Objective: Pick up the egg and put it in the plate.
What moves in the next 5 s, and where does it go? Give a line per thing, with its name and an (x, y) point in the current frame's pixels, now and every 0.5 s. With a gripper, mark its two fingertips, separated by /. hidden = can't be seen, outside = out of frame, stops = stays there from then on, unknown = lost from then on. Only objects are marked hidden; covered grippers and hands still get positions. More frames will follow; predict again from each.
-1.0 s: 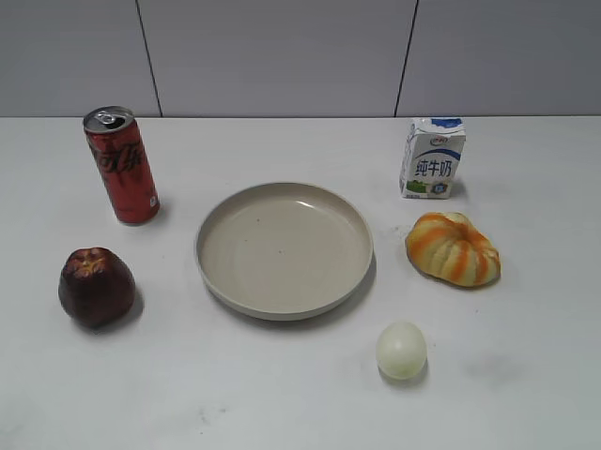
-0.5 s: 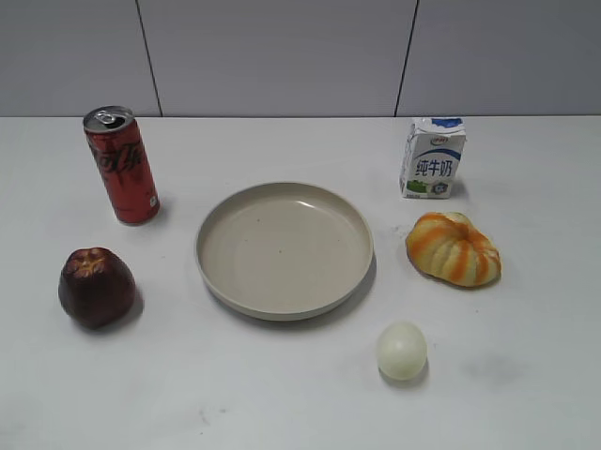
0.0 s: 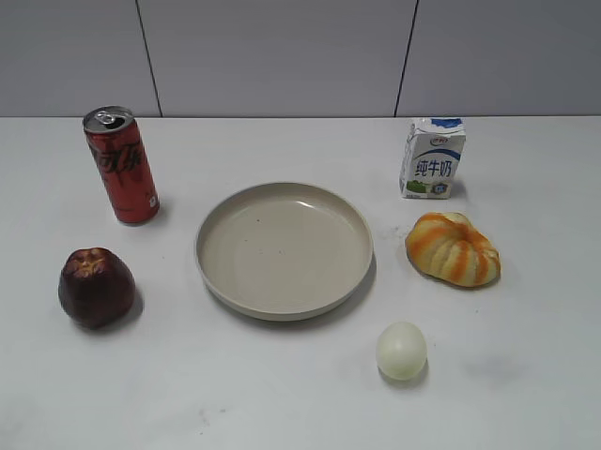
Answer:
white egg: (402, 351) (402, 351) (402, 351) (402, 351) (402, 351) (396, 321) (382, 255) (318, 202) (295, 235) (294, 239) (293, 239)
robot's right gripper: outside outside (537, 215)/(586, 215) (391, 291)/(440, 287) (370, 337)/(424, 333) (380, 366)/(427, 363) (359, 284)/(400, 274) (291, 209)/(326, 201) (278, 229)/(323, 220) (348, 181)/(392, 170) (497, 123)/(549, 123)

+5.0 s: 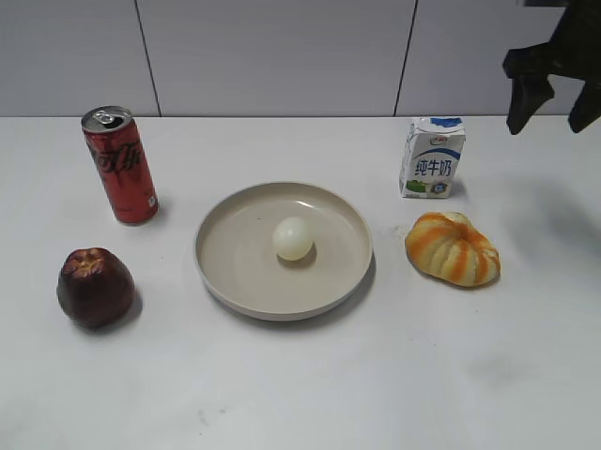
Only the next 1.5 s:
robot's right gripper: (505, 123)/(558, 123) (593, 209)/outside outside outside

